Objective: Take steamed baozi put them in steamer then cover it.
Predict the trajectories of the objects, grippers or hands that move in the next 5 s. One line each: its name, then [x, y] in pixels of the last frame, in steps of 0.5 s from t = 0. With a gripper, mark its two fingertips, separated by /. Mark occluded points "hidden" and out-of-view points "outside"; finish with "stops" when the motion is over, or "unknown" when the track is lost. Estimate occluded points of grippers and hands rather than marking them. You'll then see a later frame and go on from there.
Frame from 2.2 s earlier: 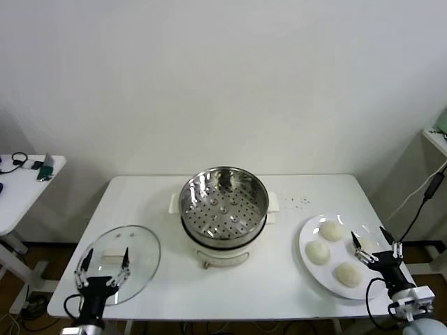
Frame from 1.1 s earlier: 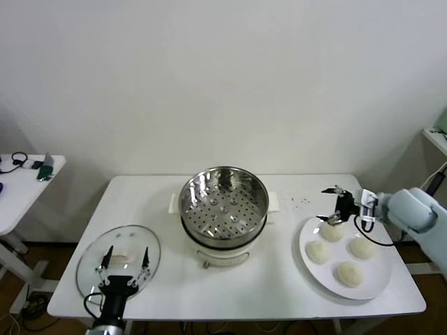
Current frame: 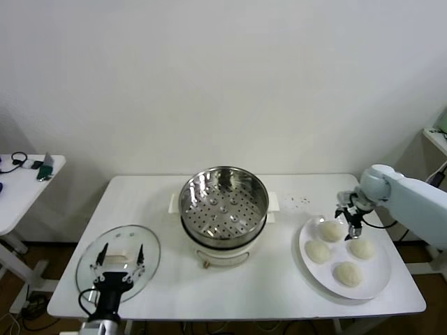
white baozi: [332, 231] [331, 231] [331, 230] [324, 213] [307, 180] [264, 177] [235, 180] [226, 191] [222, 194] stops
robot's left gripper: [107, 243]/[140, 244] [106, 243]/[139, 244] [105, 244]/[138, 245] [104, 245]/[138, 246] [102, 247]/[136, 246] [99, 248]/[133, 247] [98, 246]/[132, 244] [97, 244]/[131, 242] [97, 244]/[131, 242] [99, 243]/[133, 241] [104, 244]/[138, 243]
robot's right gripper: [335, 220]/[345, 242] [330, 221]/[339, 243] [332, 222]/[339, 240] [322, 205]/[333, 222] [289, 168]/[306, 182] [242, 167]/[263, 172] [219, 184]/[240, 186] [214, 194]/[236, 194] [215, 189]/[240, 189] [246, 164]/[270, 177] [306, 190]/[319, 215]

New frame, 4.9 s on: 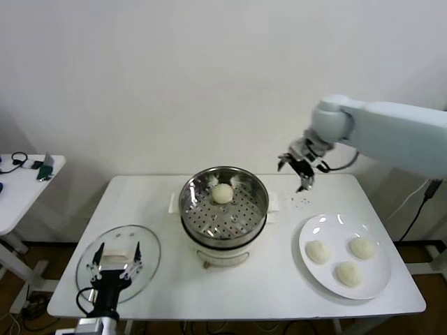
white baozi: [318, 252] [318, 252] [318, 252] [318, 252] [317, 251] [316, 214] [279, 189] [237, 177] [213, 201] [206, 212] [206, 214]
robot's left gripper: [103, 243]/[137, 242] [105, 246]/[139, 246] [103, 252]/[137, 251] [102, 252]/[136, 251] [102, 251]/[136, 250] [105, 251]/[139, 251] [112, 253]/[146, 254] [111, 254]/[145, 254] stops
robot's right gripper: [296, 181]/[311, 205] [324, 224]/[333, 250] [323, 236]/[329, 261] [318, 242]/[323, 266] [318, 242]/[323, 262] [316, 200]/[319, 219] [276, 162]/[279, 182] [230, 172]/[233, 192] [211, 196]/[215, 215] [207, 203]/[211, 224] [215, 195]/[221, 218]

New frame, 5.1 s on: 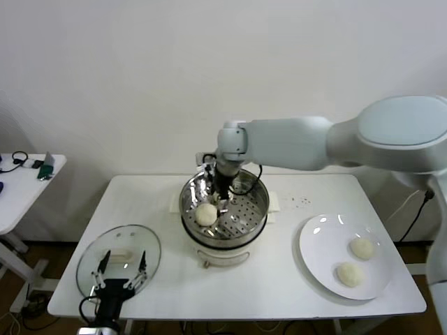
white baozi: [349, 274] [349, 274] [349, 274] [349, 274] [349, 274] [349, 274] [338, 252] [309, 215] [268, 203] [237, 217] [231, 224]
robot's left gripper: [109, 251]/[143, 251] [111, 250]/[144, 251] [120, 251]/[153, 256] [120, 258]/[153, 264] [121, 262]/[154, 267] [121, 263]/[154, 269] [122, 263]/[154, 269] [123, 262]/[156, 268] [122, 262]/[154, 268] [117, 263]/[150, 268] [118, 263]/[150, 268]
robot's right gripper: [220, 190]/[226, 213] [283, 187]/[293, 212] [327, 223]/[338, 250] [345, 253]/[357, 281] [349, 261]/[361, 289] [348, 264]/[358, 286] [338, 242]/[349, 263] [296, 199]/[317, 215] [251, 196]/[275, 202] [226, 217]/[250, 217] [221, 225]/[247, 224]

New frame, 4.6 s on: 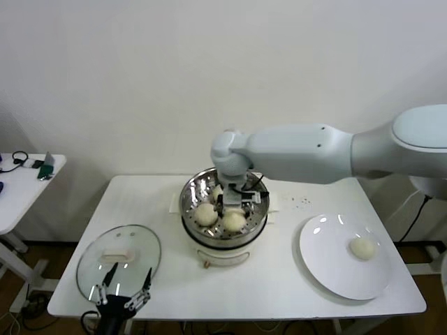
white baozi: [362, 248] [362, 248] [362, 248] [362, 248] [362, 248] [362, 248] [362, 248] [363, 248] [362, 245] [348, 215] [305, 189]
robot's left gripper: [117, 263]/[150, 268] [118, 263]/[150, 268] [117, 263]/[150, 268] [118, 258]/[151, 263] [119, 258]/[152, 263] [118, 262]/[151, 267] [118, 264]/[150, 269] [118, 263]/[150, 269] [119, 264]/[152, 270] [120, 263]/[153, 268] [127, 260]/[159, 265]
robot's right gripper: [225, 219]/[248, 219] [220, 224]/[248, 224] [225, 208]/[253, 211] [282, 179]/[304, 198] [341, 206]/[355, 231] [365, 230]/[375, 256] [364, 234]/[374, 259] [362, 239]/[371, 262] [361, 238]/[369, 258] [348, 210]/[354, 229] [307, 163]/[311, 182]

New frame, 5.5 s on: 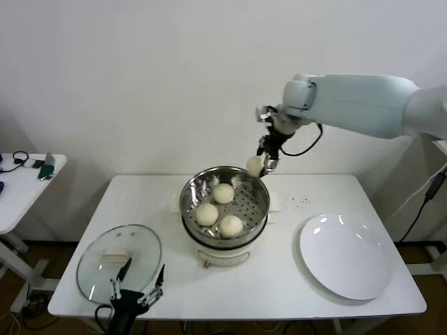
white baozi: [256, 166] [251, 186] [246, 202] stops
robot's left gripper: [131, 258]/[162, 265] [132, 255]/[164, 261] [132, 255]/[163, 261] [129, 252]/[161, 258] [128, 245]/[160, 252] [135, 245]/[167, 252] [133, 242]/[165, 250] [115, 230]/[143, 245] [111, 237]/[121, 256] [112, 241]/[116, 260] [112, 233]/[116, 251]
robot's right gripper: [259, 160]/[262, 179] [248, 184]/[252, 203] [249, 193]/[254, 214] [250, 185]/[256, 208] [249, 160]/[251, 186] [264, 142]/[251, 167] [294, 152]/[271, 169] [338, 192]/[310, 201] [359, 213]/[329, 219] [366, 219]/[336, 225] [372, 224]/[342, 230]

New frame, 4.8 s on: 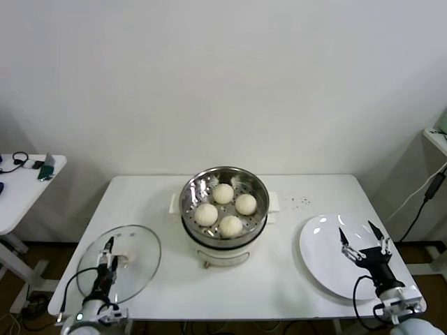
glass lid with white handle: [118, 265] [118, 265] [117, 265] [111, 261] [101, 247] [98, 225] [134, 208] [173, 199] [200, 195] [218, 198] [223, 200]
robot's left gripper: [113, 238]/[116, 256] [113, 231]/[118, 248] [116, 234]/[118, 242] [115, 236]/[116, 237] [98, 223]/[99, 225] [88, 195]/[90, 197] [125, 178]/[126, 180] [168, 170]/[168, 172] [198, 164]/[198, 166] [214, 168]/[214, 170] [222, 172]/[222, 174]
robot's right gripper: [370, 222]/[340, 228] [372, 227]/[342, 233] [373, 229]/[342, 234] [374, 228]/[343, 234] [372, 224]/[342, 230] [365, 221]/[337, 227] [355, 216]/[327, 223] [356, 213]/[329, 219] [359, 213]/[332, 219] [360, 215]/[333, 221] [361, 215]/[334, 221]

